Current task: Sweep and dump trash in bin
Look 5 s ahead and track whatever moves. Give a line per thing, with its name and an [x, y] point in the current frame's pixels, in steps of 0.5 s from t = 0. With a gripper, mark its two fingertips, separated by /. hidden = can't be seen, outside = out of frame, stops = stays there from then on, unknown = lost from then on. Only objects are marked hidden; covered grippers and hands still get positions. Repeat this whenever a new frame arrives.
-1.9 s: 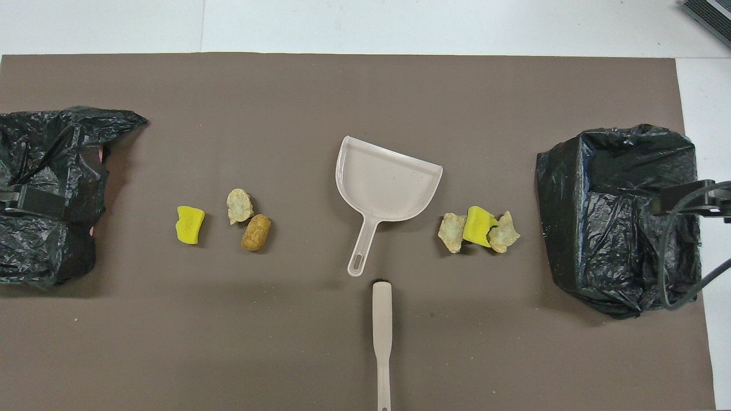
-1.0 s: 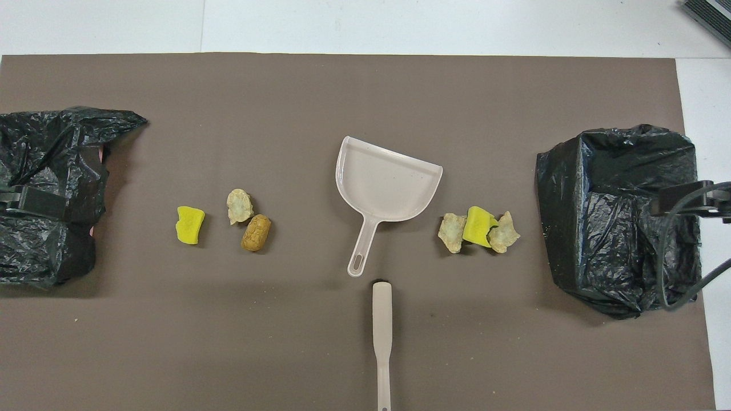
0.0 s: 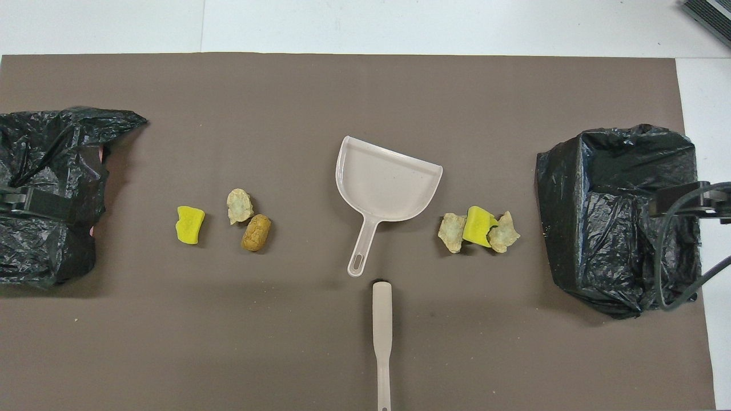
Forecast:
beige hand brush: [383, 340] [383, 340] [383, 340] [383, 340] [383, 340] [383, 340] [383, 340] [383, 340] [383, 341] [357, 340] [299, 304]
robot's left gripper: [67, 215]/[4, 213] [112, 228]/[51, 221] [196, 248]/[135, 243] [285, 281]/[229, 277] [358, 327]/[307, 322] [394, 370]/[348, 362] [402, 387]/[357, 377] [400, 383]/[357, 374] [389, 380]/[368, 375] [363, 376]/[351, 374] [310, 334]/[298, 337]
robot's right gripper: [722, 215]/[654, 209] [721, 215]/[653, 209] [730, 216]/[663, 208] outside/[668, 212] outside/[664, 217] outside/[663, 218] outside/[669, 222] outside/[665, 232] [729, 239]/[661, 234] [730, 240]/[662, 237] [705, 240]/[638, 229]

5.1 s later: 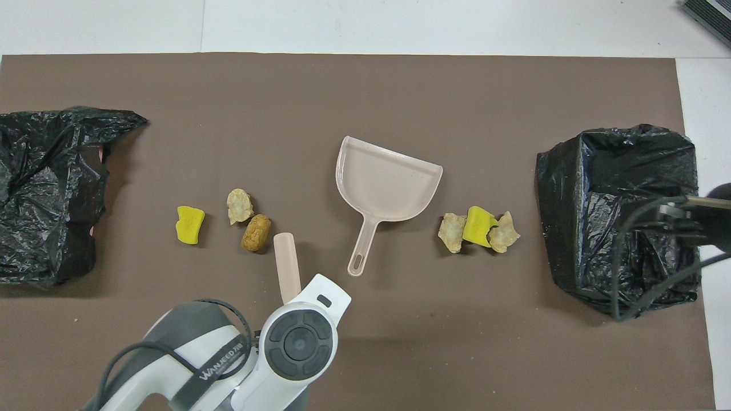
beige dustpan: [386, 188] [386, 188] [386, 188] [386, 188] [386, 188] [386, 188] [382, 187] [368, 194] [359, 216] [356, 232] [352, 234]
beige hand brush: [291, 299] [238, 261] [188, 230] [154, 218] [140, 223] [164, 241] [202, 247] [185, 238] [172, 232] [194, 236] [218, 239]
yellow sponge piece: [190, 225] [190, 225] [190, 225] [190, 225] [190, 225] [195, 227] [230, 233] [224, 230] [218, 227] [224, 224] [240, 220]
robot's left gripper: [303, 327]/[290, 330] [243, 283]/[230, 283] [194, 257]/[181, 256] [137, 243]/[124, 241] [135, 250]/[123, 248] [162, 269]/[150, 267] [208, 273]/[195, 273] [190, 261]/[177, 261] [173, 262]/[160, 262] [198, 263]/[186, 263] [226, 266]/[214, 266]
robot's right gripper: [684, 236]/[617, 223] [501, 211]/[452, 194] [425, 228]/[384, 207] [399, 246]/[359, 232] [394, 243]/[354, 230] [379, 247]/[355, 239] [373, 244]/[360, 241] [416, 241]/[402, 248] [431, 227]/[428, 242] [419, 220]/[420, 234] [413, 221]/[414, 235]

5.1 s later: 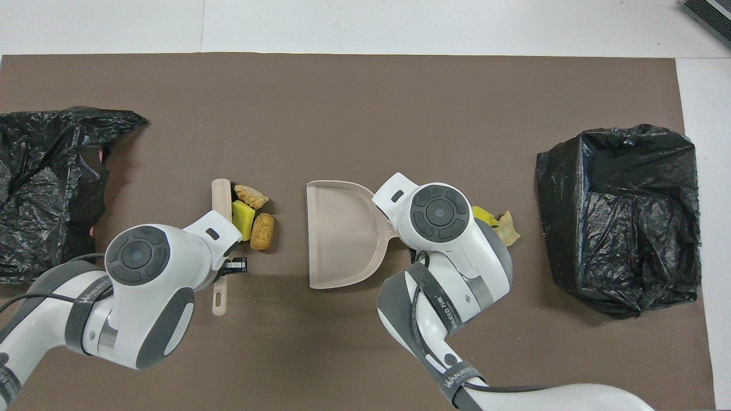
beige dustpan: [352, 234] [342, 235] [344, 234] [345, 234] [359, 223] [447, 218] [594, 224] [713, 223] [728, 223] stops
beige hand brush: [222, 240] [249, 243] [312, 274] [299, 263] [261, 262] [274, 287] [306, 320] [321, 339] stops
yellow sponge piece: [242, 219] [270, 223] [342, 248] [362, 249] [380, 240] [474, 245] [617, 260] [723, 268] hidden [706, 259] [667, 253]
pale food scrap: [250, 196] [280, 200] [330, 218] [338, 220] [355, 209] [443, 204] [589, 208] [717, 211] [681, 225] [623, 225] [604, 210]
small brown potato: [263, 232] [287, 236] [338, 237] [345, 243] [363, 233] [451, 233] [592, 241] [714, 243] [718, 243] [679, 242] [634, 242]
robot's left gripper: [229, 265]/[217, 266] [251, 269]/[240, 268] [315, 301]/[303, 299] [310, 293]/[297, 293] [269, 289]/[257, 291] [284, 315]/[271, 316] [323, 351]/[311, 353] [336, 365]/[316, 368] [315, 311]/[272, 319] [252, 251]/[209, 250] [190, 215]/[142, 213]
robot's right gripper: [412, 221]/[413, 235] [402, 230]/[401, 244] [403, 229]/[402, 243] [403, 229]/[403, 243] [423, 220]/[422, 235] [534, 225]/[531, 242] [696, 241]/[693, 259] outside outside outside outside

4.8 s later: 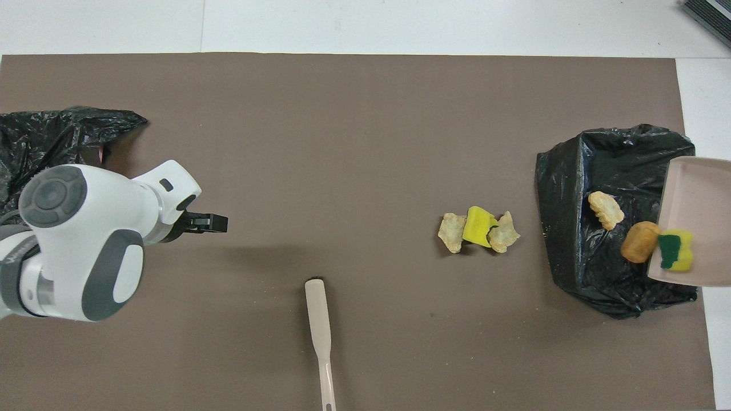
beige dustpan: [722, 224] [727, 218] [703, 205] [616, 183] [485, 153] [373, 131] [333, 147] [327, 163] stops
yellow sponge piece: [675, 250] [657, 256] [649, 258] stops
small brown potato: [641, 241] [626, 243] [620, 243] stops
robot's left gripper: [218, 224]/[173, 223] [175, 208]/[126, 206] [153, 197]/[100, 197] [100, 197]/[42, 201] [74, 208]/[10, 212] [68, 207]/[3, 213] [82, 208]/[18, 210] [83, 208]/[18, 209] [84, 208]/[20, 210] [88, 209]/[23, 209] [91, 209]/[26, 209]
robot's right gripper: outside outside outside [714, 231]/[697, 247] [534, 225]/[517, 233] [387, 194]/[372, 195] [346, 208]/[332, 209] [340, 218]/[323, 219] [364, 218]/[317, 222] [368, 317]/[316, 327] [353, 354]/[309, 369]

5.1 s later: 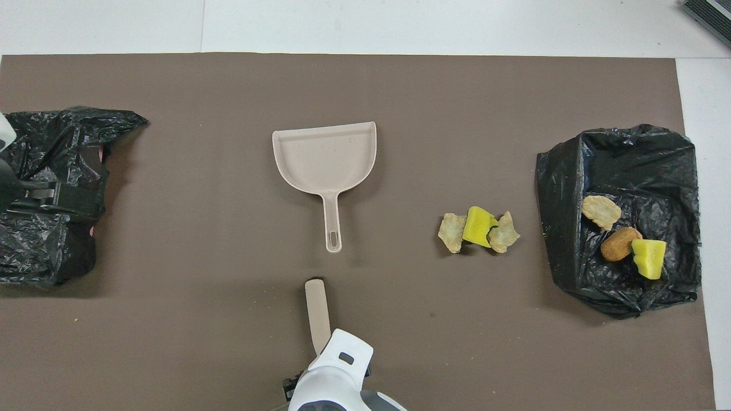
beige dustpan: [327, 166] [327, 166] [327, 166] [327, 166] [327, 166] [327, 166] [327, 166] [324, 163] [308, 146] [303, 141] [311, 160]
beige hand brush: [321, 339] [321, 339] [321, 339] [334, 334] [399, 319] [481, 274] [527, 249] [518, 251] [493, 248] [493, 247] [519, 267]
pale food scrap: [452, 232] [452, 232] [452, 232] [452, 232] [452, 232] [452, 232] [452, 232] [450, 232] [435, 236] [427, 239] [427, 239]
yellow sponge piece: [479, 226] [479, 226] [479, 226] [479, 226] [479, 226] [479, 226] [479, 226] [476, 226] [458, 227] [449, 226] [449, 226]
pale food scrap: [503, 233] [503, 233] [503, 233] [503, 233] [503, 233] [503, 233] [503, 233] [499, 236] [478, 236] [468, 235] [469, 235]
robot's left gripper: [91, 209]/[27, 209] [97, 209]/[33, 209] [153, 194]/[93, 187] [225, 182]/[172, 175] [293, 183]/[244, 181] [342, 199]/[296, 201] [357, 223]/[314, 227] [345, 222]/[323, 224] [312, 200]/[298, 200] [288, 202]/[274, 198] [261, 203]/[251, 192]
robot's right gripper: [352, 359]/[308, 374] [350, 374]/[308, 390] [344, 377]/[321, 386] [347, 365]/[335, 369] [415, 370]/[401, 372] [501, 312]/[487, 312] [543, 285]/[529, 286] [534, 285]/[521, 287] [504, 289]/[491, 291] [503, 281]/[490, 281] [534, 310]/[520, 309]

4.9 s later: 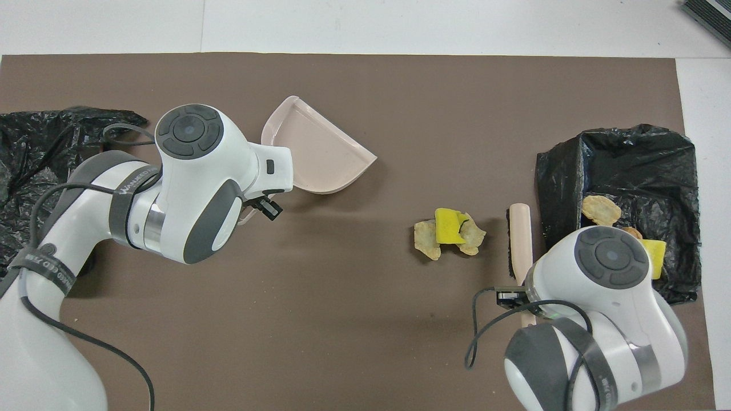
beige dustpan: [308, 155] [322, 187] [336, 218] [349, 238] [351, 237] [349, 228] [319, 207] [260, 181] [180, 169] [103, 182] [33, 195]
beige hand brush: [522, 266] [505, 273] [486, 278] [448, 276] [425, 276] [418, 280] [409, 315] [381, 342] [368, 348] stops
pale food scrap: [427, 239] [427, 239] [423, 239] [398, 243] [374, 239] [348, 231] [318, 211] [259, 187] [181, 180] [105, 193] [32, 206]
yellow sponge piece: [449, 226] [449, 226] [443, 226] [406, 225] [387, 223] [362, 219] [329, 197] [270, 170] [190, 159] [112, 171] [38, 185]
pale food scrap: [469, 235] [469, 235] [463, 235] [428, 235] [402, 237] [380, 232] [347, 209] [289, 184] [212, 174] [137, 187] [62, 200]
robot's left gripper: [264, 204]/[253, 194] [250, 201]/[247, 187] [265, 224]/[266, 209] [282, 250]/[280, 235] [283, 256]/[282, 241] [280, 240]/[279, 226] [261, 227]/[259, 213] [180, 187]/[181, 171] [91, 175]/[91, 158] [10, 189]/[11, 172] outside
robot's right gripper: [532, 306]/[519, 306] [527, 315]/[513, 314] [493, 314]/[481, 313] [456, 313]/[444, 313] [401, 315]/[389, 313] [432, 322]/[418, 322] [422, 362]/[407, 362] [386, 389]/[372, 389] [379, 395]/[366, 395] [374, 391]/[361, 391] [378, 388]/[366, 389]

